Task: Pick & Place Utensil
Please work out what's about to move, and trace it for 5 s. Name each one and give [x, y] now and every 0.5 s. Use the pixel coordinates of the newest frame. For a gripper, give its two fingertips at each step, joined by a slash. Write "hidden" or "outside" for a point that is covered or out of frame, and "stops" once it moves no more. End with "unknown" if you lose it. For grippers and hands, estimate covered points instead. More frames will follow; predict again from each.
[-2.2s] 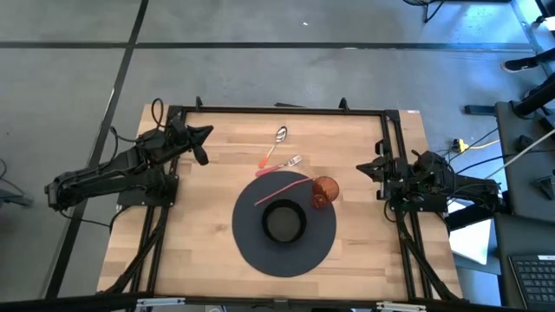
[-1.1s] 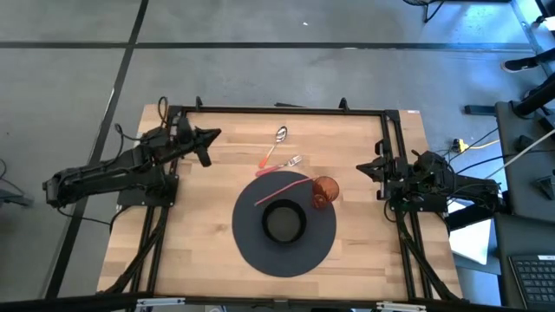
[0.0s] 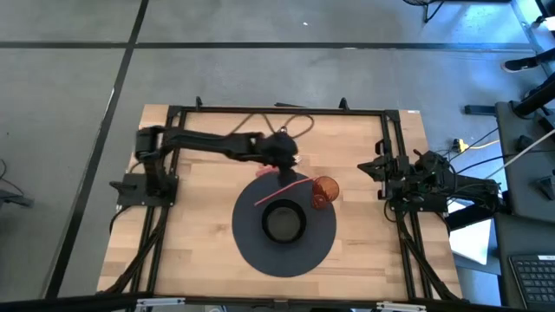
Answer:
pink straw: [284, 189] [284, 189] [284, 189] [284, 189] [284, 188] [282, 186] [284, 180] [289, 172] [303, 163] [316, 154] [314, 164]
robot's left gripper: [296, 160]/[297, 163] [302, 176]/[304, 185] [297, 179]/[299, 188] [295, 181]/[297, 189] [296, 181]/[296, 186] [296, 184]/[296, 184] [300, 182]/[300, 182] [295, 166]/[295, 166] [304, 140]/[304, 141] [325, 148]/[325, 148] [322, 159]/[322, 159]

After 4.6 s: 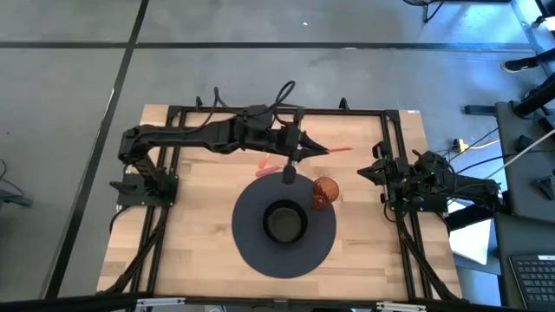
pink straw: [319, 152] [313, 167] [317, 176] [330, 180] [330, 181] [331, 180] [332, 178] [333, 177] [334, 184] [336, 190] [336, 193]
robot's left gripper: [327, 149]/[327, 150] [315, 163]/[315, 163] [313, 167]/[313, 168] [334, 174]/[334, 174] [339, 177]/[339, 177] [339, 174]/[339, 175] [340, 170]/[339, 176] [340, 170]/[337, 182] [338, 178]/[335, 191] [341, 175]/[338, 189] [288, 138]/[289, 148]

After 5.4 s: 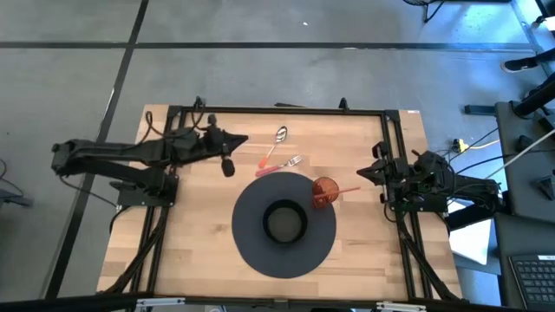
robot's left gripper: [248, 136]/[248, 136] [223, 126]/[223, 126] [212, 126]/[212, 127] [216, 133]/[216, 133] [218, 137]/[218, 137] stops
robot's right gripper: [357, 172]/[357, 172] [358, 172]/[358, 172] [360, 170]/[360, 170] [357, 154]/[357, 154] [348, 133]/[348, 133] [328, 125]/[328, 125] [303, 117]/[303, 117] [280, 139]/[279, 137] [273, 163]/[268, 154] [272, 175]/[268, 166] [275, 173]/[272, 164]

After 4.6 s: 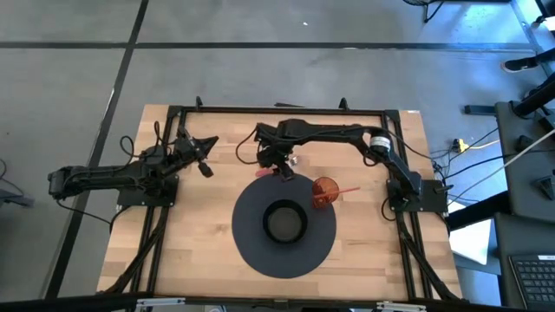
pink-handled fork: [278, 166] [278, 167] [278, 167] [278, 167] [278, 166] [269, 165] [256, 187] [256, 218] [258, 223] [265, 213] [270, 213]
robot's right gripper: [272, 174]/[267, 165] [276, 172]/[273, 162] [275, 169]/[274, 165] [275, 168]/[274, 165] [275, 166]/[274, 164] [268, 165]/[267, 162] [258, 188]/[257, 186] [258, 217]/[256, 215] [257, 226]/[256, 224] [263, 215]/[262, 213] [268, 211]/[268, 209]

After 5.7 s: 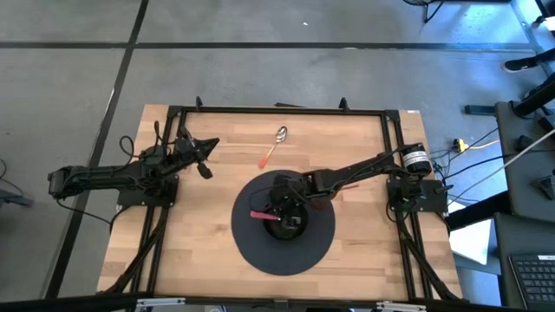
robot's left gripper: [219, 139]/[220, 139] [220, 139]/[220, 140] [220, 140]/[220, 140] [219, 139]/[219, 139] [218, 136]/[218, 136] [218, 137]/[218, 137] [218, 137]/[218, 137] [218, 137]/[218, 137] [218, 136]/[218, 137] [218, 136]/[218, 136] [218, 118]/[218, 118]
robot's right gripper: [268, 214]/[268, 206] [265, 204]/[264, 196] [340, 160]/[340, 159] [388, 163]/[388, 163] [378, 172]/[378, 172] [364, 172]/[364, 172] [360, 169]/[360, 168] [360, 160]/[360, 160] [355, 158]/[355, 158] stops

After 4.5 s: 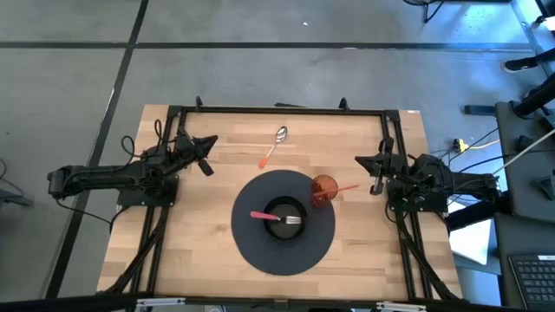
orange-handled spoon: [273, 146] [273, 146] [273, 146] [273, 146] [273, 146] [273, 146] [273, 146] [273, 147] [271, 145] [266, 144] [261, 153]
robot's left gripper: [218, 136]/[218, 136] [218, 118]/[218, 118] [257, 112]/[257, 112] [274, 135]/[274, 136] [274, 136]/[278, 143] [275, 144]/[279, 149] [271, 148]/[276, 153] [268, 148]/[271, 153] [269, 150]/[269, 150] [267, 141]/[267, 141] [264, 150]/[264, 150]

